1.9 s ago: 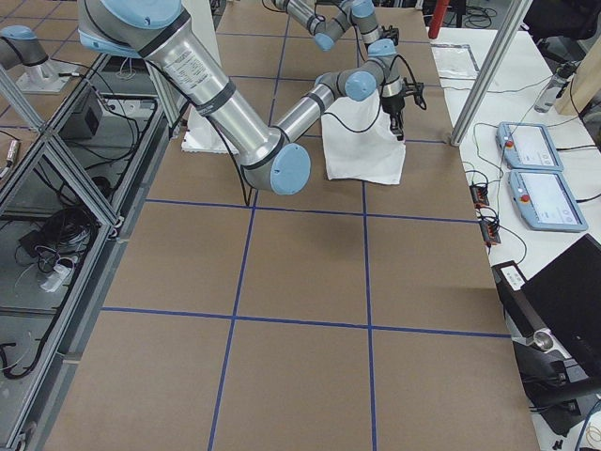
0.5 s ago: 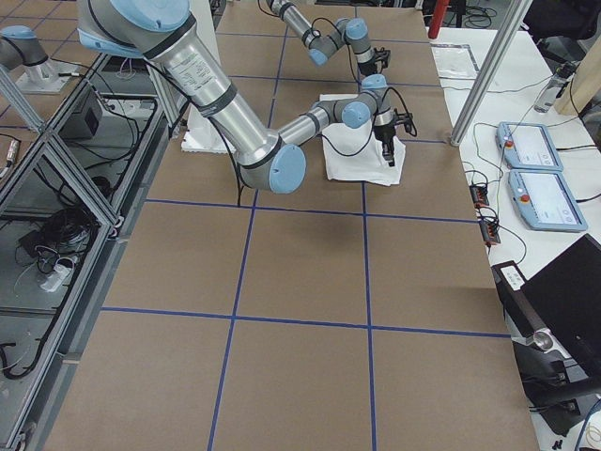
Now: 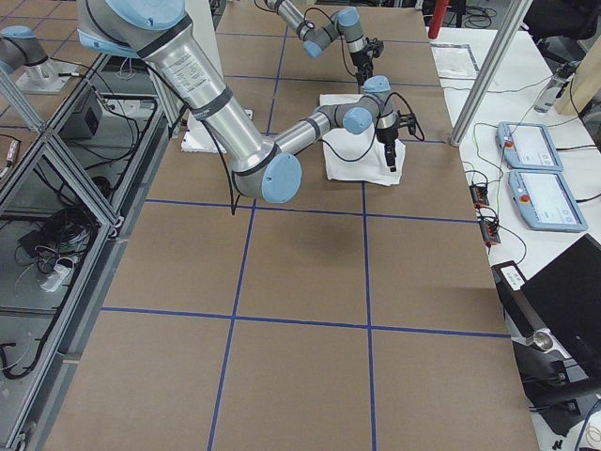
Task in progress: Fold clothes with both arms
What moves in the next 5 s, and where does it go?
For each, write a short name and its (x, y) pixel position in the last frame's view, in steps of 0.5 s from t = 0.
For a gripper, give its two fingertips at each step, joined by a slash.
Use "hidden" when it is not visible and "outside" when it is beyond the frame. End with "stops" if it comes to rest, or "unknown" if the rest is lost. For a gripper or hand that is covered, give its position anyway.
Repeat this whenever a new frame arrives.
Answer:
white garment: (362, 138) (362, 138) (362, 138) (362, 138) (362, 138) (362, 138) (363, 131) (364, 119) (378, 107) stops
robot's left gripper: (372, 85)/(368, 94) (346, 80)/(340, 88) (331, 88)/(325, 96) (328, 91)/(322, 100) (325, 94)/(320, 102) (323, 100)/(323, 101) (326, 97)/(325, 97) (360, 78)/(360, 78) (402, 73)/(402, 74) (412, 71)/(410, 77) (405, 61)/(399, 72)
robot's right gripper: (394, 159)/(394, 171) (390, 157)/(390, 172) (390, 157)/(390, 172) (390, 157)/(390, 172) (389, 156)/(390, 171) (389, 156)/(390, 171) (389, 156)/(389, 171) (388, 156)/(389, 171) (388, 154)/(388, 169) (386, 147)/(384, 162) (391, 128)/(386, 143)

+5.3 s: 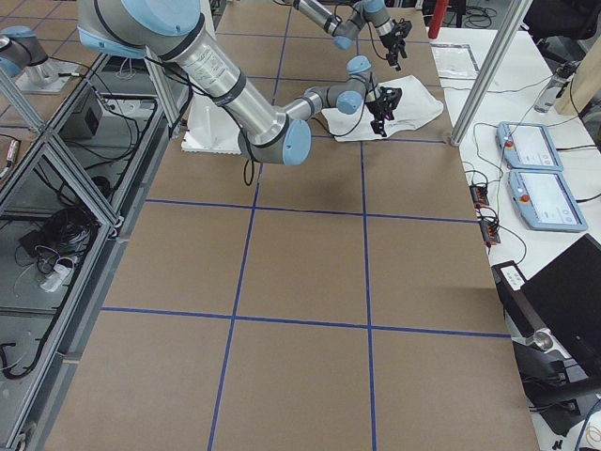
white garment: (381, 108) (381, 108) (381, 108) (381, 108) (381, 108) (377, 113) (369, 122) (366, 127) (363, 131) stops
robot's right gripper: (392, 122)/(385, 137) (389, 122)/(383, 137) (387, 128)/(382, 139) (385, 131)/(381, 141) (383, 136)/(382, 137) (374, 132)/(373, 132) (350, 145)/(349, 146) (346, 139)/(343, 147) (362, 124)/(358, 136) (359, 136)/(358, 145) (353, 144)/(354, 151)

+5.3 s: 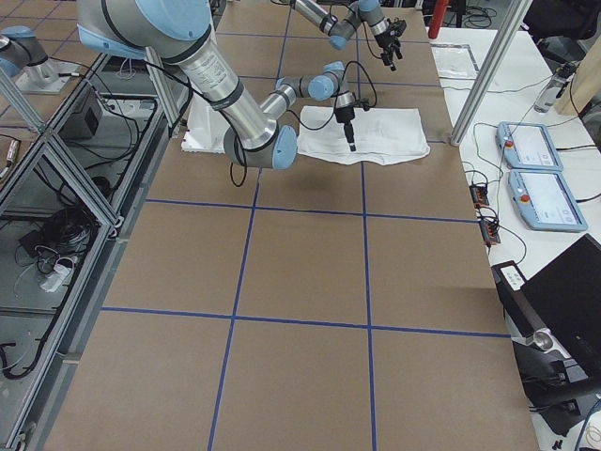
robot's right gripper: (353, 150)/(355, 155) (349, 174)/(354, 178) (343, 152)/(345, 162) (327, 134)/(326, 145) (320, 135)/(321, 143) (317, 137)/(319, 143) (314, 138)/(316, 143) (314, 141)/(315, 143) (315, 143)/(315, 143) (303, 153)/(303, 154) (300, 150)/(301, 157)

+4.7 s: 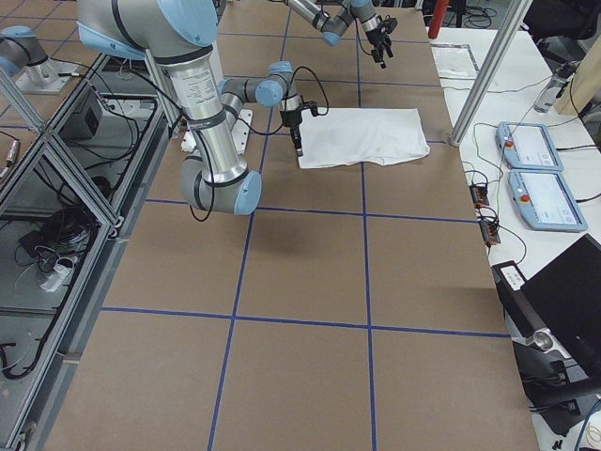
robot's left gripper: (391, 59)/(384, 69) (390, 60)/(384, 70) (390, 60)/(384, 70) (390, 58)/(384, 68) (388, 55)/(380, 64) (387, 55)/(380, 64) (386, 54)/(379, 63) (384, 56)/(376, 65) (380, 61)/(372, 69) stops
robot's right gripper: (299, 155)/(300, 158) (311, 143)/(312, 153) (351, 136)/(352, 146) (382, 142)/(382, 154) (388, 146)/(388, 159) (395, 155)/(397, 166) (399, 148)/(400, 160) (398, 126)/(398, 140) (396, 125)/(397, 138) (395, 133)/(399, 144) (395, 143)/(401, 153)

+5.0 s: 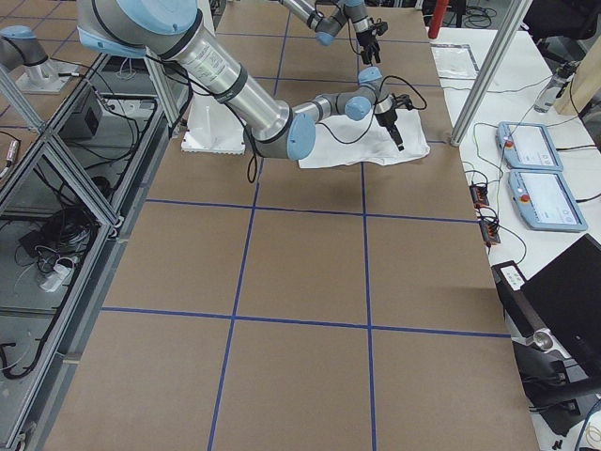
robot's left gripper: (378, 65)/(371, 73) (378, 65)/(371, 73) (378, 65)/(371, 73) (378, 65)/(371, 73) (374, 64)/(368, 69) (345, 65)/(339, 66) (315, 81)/(311, 85) (309, 99)/(305, 106) (310, 103)/(307, 110) (311, 109)/(309, 115) (311, 110)/(310, 115)
robot's right gripper: (395, 143)/(401, 153) (392, 147)/(399, 157) (392, 155)/(399, 164) (399, 177)/(410, 186) (390, 158)/(399, 173) (342, 143)/(343, 161) (309, 135)/(305, 154) stops

